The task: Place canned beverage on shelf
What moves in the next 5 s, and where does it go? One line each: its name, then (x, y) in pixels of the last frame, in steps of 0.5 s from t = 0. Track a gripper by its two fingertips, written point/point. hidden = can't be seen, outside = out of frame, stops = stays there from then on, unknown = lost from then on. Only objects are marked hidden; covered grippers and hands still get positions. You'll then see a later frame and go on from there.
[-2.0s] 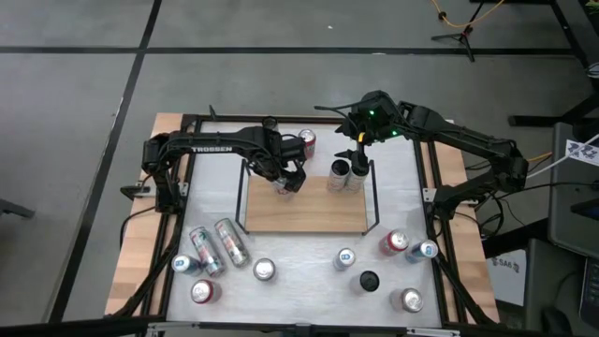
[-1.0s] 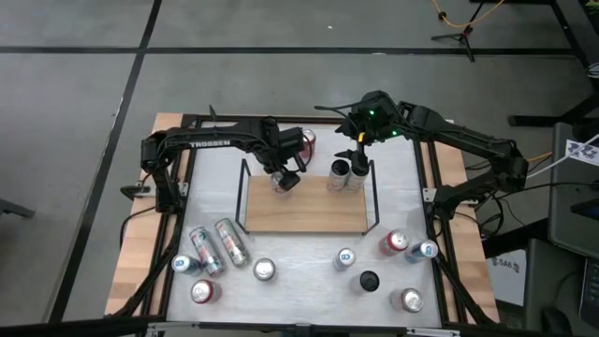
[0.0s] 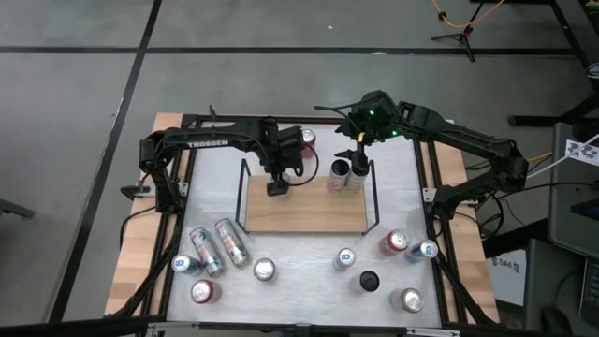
silver soda can: (282, 184) (283, 184) (283, 184) (284, 184) (284, 184) (283, 183) (279, 178) (274, 171) (267, 166) (259, 169) (258, 172)
robot's left gripper: (285, 170)/(285, 191) (280, 171)/(278, 193) (281, 173)/(278, 196) (284, 173)/(281, 196) (285, 174)/(281, 196) (281, 176)/(280, 193) (268, 171)/(271, 186) (262, 160)/(268, 175) (261, 162)/(269, 176) (256, 163)/(263, 177) (255, 164)/(263, 178)

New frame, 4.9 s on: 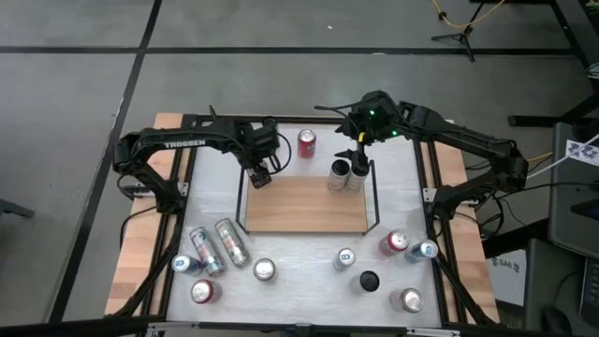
robot's left gripper: (255, 165)/(263, 179) (255, 164)/(263, 179) (255, 164)/(263, 179) (253, 163)/(264, 181) (254, 163)/(265, 181) (257, 160)/(268, 178) (266, 132)/(277, 153) (269, 119)/(280, 141) (266, 101)/(280, 118) (269, 108)/(282, 124) (265, 114)/(278, 130)

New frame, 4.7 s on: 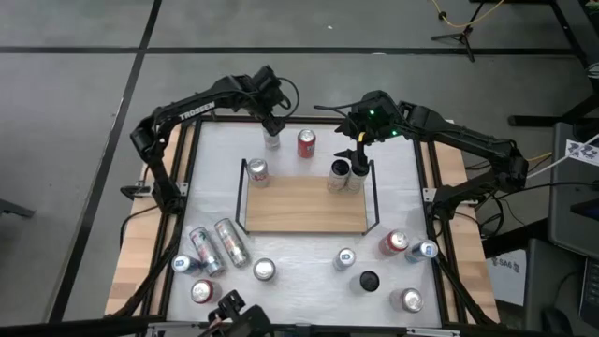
white can with black lid: (271, 133) (271, 133) (271, 133) (271, 133) (271, 133) (273, 124) (287, 135) (303, 165) (317, 191) (320, 193) (320, 195)
robot's left gripper: (268, 111)/(280, 127) (264, 116)/(277, 131) (264, 122)/(277, 137) (265, 120)/(277, 133) (266, 121)/(276, 131) (269, 112)/(278, 121) (280, 118)/(290, 129) (292, 153)/(303, 163) (310, 181)/(320, 192) stops
robot's right gripper: (335, 154)/(336, 132) (335, 154)/(336, 132) (335, 154)/(336, 132) (335, 154)/(336, 132) (347, 154)/(348, 131) (362, 161)/(361, 136) (364, 165)/(363, 140) (367, 159)/(369, 135) (360, 161)/(361, 138) stops

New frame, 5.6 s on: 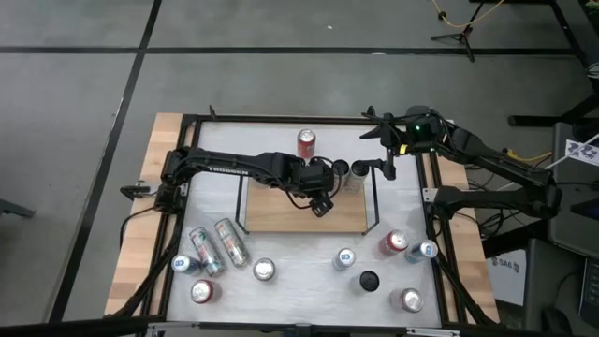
robot's left gripper: (314, 184)/(324, 196) (313, 183)/(325, 197) (314, 182)/(326, 198) (319, 183)/(330, 199) (318, 170)/(330, 186) (304, 134)/(312, 153) (292, 110)/(297, 128) (282, 99)/(287, 117) (280, 115)/(284, 131) (284, 118)/(288, 135) (285, 119)/(289, 135)
robot's right gripper: (359, 161)/(360, 138) (359, 161)/(360, 138) (359, 161)/(360, 138) (359, 161)/(360, 138) (359, 161)/(360, 138) (356, 164)/(355, 142) (334, 184)/(333, 159) (317, 193)/(320, 169) (317, 202)/(320, 179) stops

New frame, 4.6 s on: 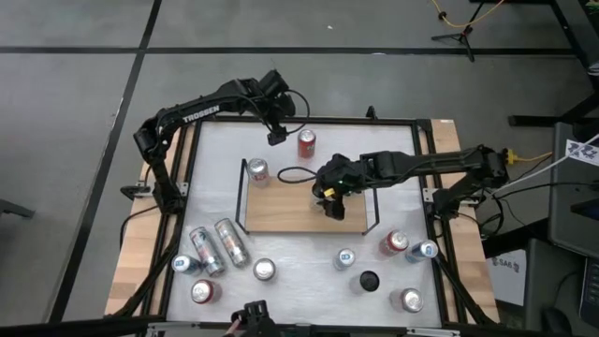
white can with black lid: (320, 197) (320, 197) (323, 197) (332, 197) stops
robot's right gripper: (317, 203)/(321, 180) (318, 198)/(321, 182) (321, 200)/(323, 184) (335, 200)/(336, 184) (336, 199)/(336, 183) (338, 200)/(339, 183) (338, 199)/(339, 183) (338, 199)/(339, 183) (338, 199)/(338, 183) (337, 200)/(337, 183) (336, 205)/(337, 180)

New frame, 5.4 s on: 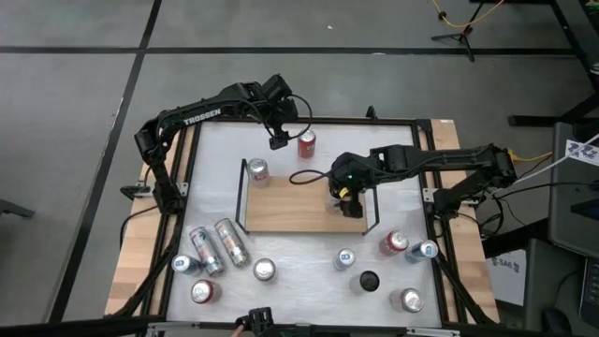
robot's left gripper: (288, 122)/(291, 139) (288, 122)/(291, 139) (288, 122)/(291, 139) (288, 122)/(291, 139) (288, 122)/(291, 139) (288, 122)/(291, 139) (297, 126)/(299, 144) (311, 122)/(317, 140) (309, 116)/(318, 131) (305, 110)/(315, 124) (306, 117)/(314, 132)
robot's right gripper: (334, 205)/(334, 181) (327, 204)/(327, 180) (321, 213)/(320, 189) (329, 237)/(326, 213) (336, 231)/(337, 207) (338, 227)/(340, 202) (343, 231)/(341, 206) (356, 200)/(355, 173) (367, 179)/(370, 153) stops

